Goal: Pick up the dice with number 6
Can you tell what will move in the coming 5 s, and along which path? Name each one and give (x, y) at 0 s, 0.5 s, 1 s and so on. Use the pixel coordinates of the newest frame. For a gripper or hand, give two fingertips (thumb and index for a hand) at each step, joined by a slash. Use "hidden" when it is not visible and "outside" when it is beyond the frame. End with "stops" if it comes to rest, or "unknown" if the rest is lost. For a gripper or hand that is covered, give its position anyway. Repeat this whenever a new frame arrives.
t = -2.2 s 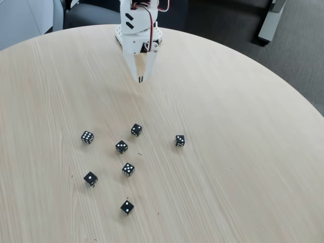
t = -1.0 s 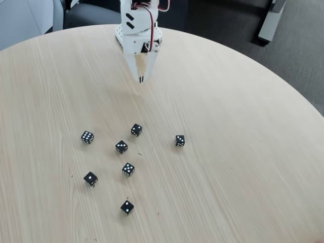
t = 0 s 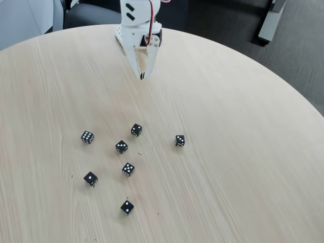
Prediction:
black die showing six: (88, 137) (88, 137) (88, 137) (88, 137) (88, 137) (86, 136) (81, 131) (91, 110) (146, 38) (155, 34) (152, 62)
white robot gripper: (141, 79)/(144, 79) (139, 107)/(147, 109) (100, 115)/(113, 125) (84, 129)/(99, 142) (78, 136)/(94, 151) (80, 136)/(91, 148) (77, 131)/(85, 140) (86, 113)/(96, 119) (138, 44)/(153, 45) (147, 40)/(163, 39) (146, 68)/(160, 66)
human hand: outside (300, 242)/(284, 237) (297, 225)/(283, 217) (291, 216)/(273, 209) (291, 215)/(272, 209) (295, 221)/(278, 211) (304, 230)/(292, 212) outside outside outside outside

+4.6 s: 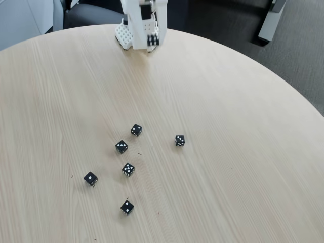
black die showing six: (153, 40) (152, 70) (152, 77) stops
white robot gripper: (145, 46)/(160, 45) (147, 76)/(159, 74) (147, 83)/(159, 81) stops

